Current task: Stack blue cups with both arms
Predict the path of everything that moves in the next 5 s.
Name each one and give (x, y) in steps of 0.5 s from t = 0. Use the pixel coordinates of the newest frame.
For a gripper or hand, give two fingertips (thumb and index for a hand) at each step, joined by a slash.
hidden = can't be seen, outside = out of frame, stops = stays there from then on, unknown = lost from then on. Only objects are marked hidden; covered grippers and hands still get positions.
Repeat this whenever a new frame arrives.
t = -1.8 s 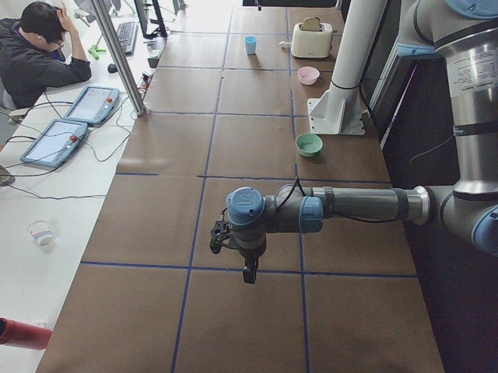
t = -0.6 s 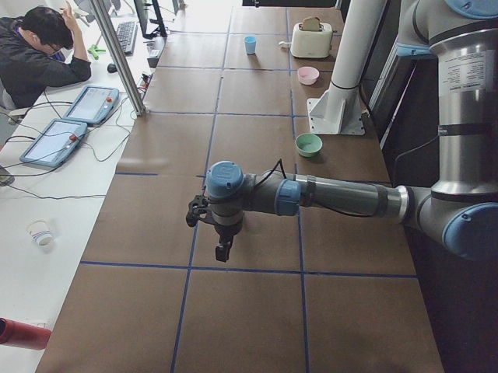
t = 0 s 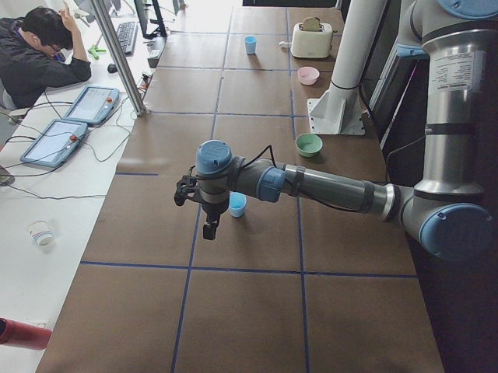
light blue cup: (237, 204) (237, 204) (237, 204) (237, 200) (237, 193) (233, 172) (224, 128) (230, 121) (236, 115) (242, 109) (242, 109)
hand on the right: (61, 14)/(64, 2) (60, 14)/(63, 2) (60, 14)/(63, 2) (60, 14)/(62, 2) (59, 13)/(61, 2) (60, 14)/(62, 3) (65, 18)/(68, 8) (65, 23)/(72, 18) (65, 28)/(76, 28) (65, 33)/(79, 37) (66, 32)/(79, 37)
robot's left gripper: (214, 234)/(221, 210) (225, 221)/(228, 200) (234, 222)/(236, 202) (238, 223)/(239, 209) (238, 215)/(238, 214) (233, 186)/(233, 185) (224, 136)/(224, 135) (238, 112)/(238, 111) (242, 111)/(242, 111) (242, 117)/(243, 112) (237, 120)/(239, 106)

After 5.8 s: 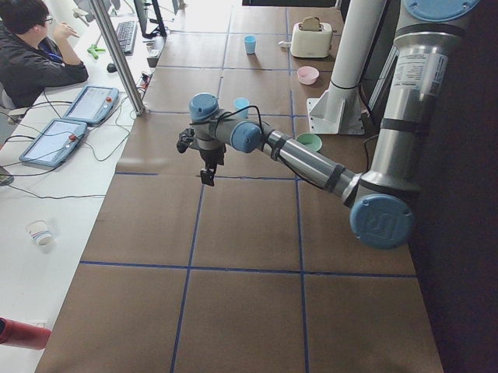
light blue cup: (251, 45) (251, 45) (251, 45) (251, 45) (251, 45) (249, 45) (245, 45) (241, 44) (233, 53) (233, 66) (237, 81)
hand on the right: (66, 32)/(79, 37) (66, 33)/(79, 37) (66, 33)/(79, 37) (66, 33)/(78, 38) (65, 33)/(78, 39) (65, 33)/(77, 40) (67, 33)/(79, 40) (68, 33)/(81, 39) (54, 36)/(54, 41) (49, 36)/(45, 40) (50, 35)/(47, 38)
robot's left gripper: (214, 176)/(223, 158) (222, 248)/(232, 223) (235, 265)/(244, 238) (238, 266)/(246, 239) stops
robot's right gripper: (253, 6)/outside (248, 12)/(247, 6) (249, 25)/(248, 19) (250, 34)/(249, 28) (250, 41)/(249, 34) (251, 46)/(249, 39) (250, 45)/(250, 44) (246, 44)/(246, 44) (232, 48)/(232, 48) (232, 68)/(233, 68) (240, 89)/(240, 89)

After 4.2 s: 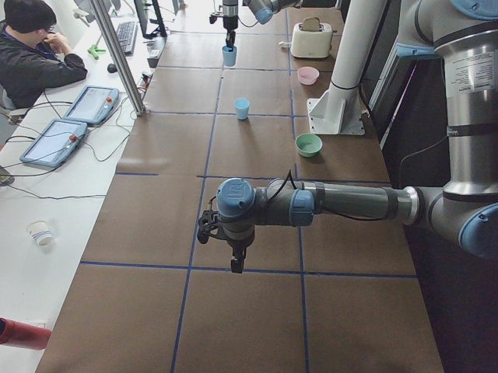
light blue cup: (230, 56) (234, 71) (239, 86) (241, 95) (242, 99) (242, 103) stops
robot's left gripper: (241, 267)/(246, 239) (241, 266)/(245, 238) (240, 266)/(245, 238) (240, 266)/(245, 238) (240, 267)/(245, 239) (241, 269)/(245, 241) (241, 269)/(246, 240) (246, 271)/(250, 243) (251, 274)/(254, 246) stops
robot's right gripper: (231, 53)/(231, 53) (234, 76)/(234, 76) (243, 92)/(243, 91) (245, 94)/(245, 94) (239, 94)/(244, 88) (222, 69)/(226, 61) (220, 36)/(220, 29) (240, 15)/(238, 9) (259, 11)/(257, 6) stops

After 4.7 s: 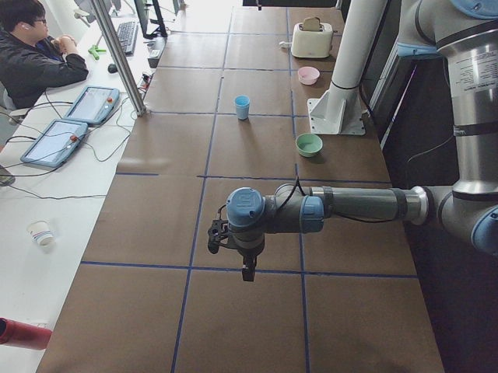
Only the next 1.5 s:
hand on the right: (58, 40)/(52, 42) (56, 37)/(50, 39) (53, 35)/(48, 37) (51, 32)/(45, 34)
hand on the left: (65, 38)/(75, 43) (60, 36)/(71, 40) (55, 33)/(67, 37) (51, 30)/(63, 34)

